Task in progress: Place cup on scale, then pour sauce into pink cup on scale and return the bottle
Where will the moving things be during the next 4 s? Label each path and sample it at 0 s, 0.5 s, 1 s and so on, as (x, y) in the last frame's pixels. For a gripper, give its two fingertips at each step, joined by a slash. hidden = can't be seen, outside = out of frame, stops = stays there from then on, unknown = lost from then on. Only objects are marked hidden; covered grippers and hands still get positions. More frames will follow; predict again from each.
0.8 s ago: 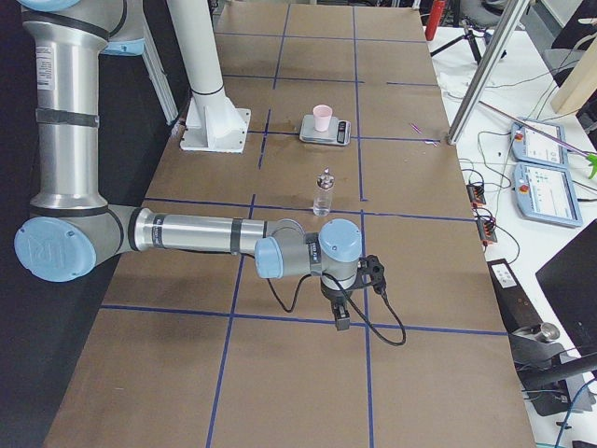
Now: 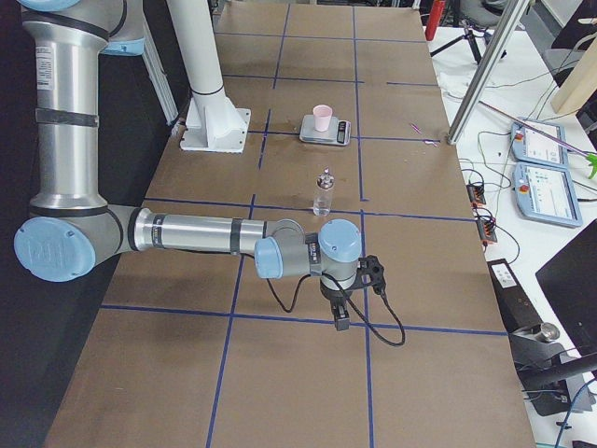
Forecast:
robot's right gripper: (332, 292)/(339, 324) (334, 288)/(340, 319) (335, 278)/(339, 310) (334, 280)/(335, 312) stops

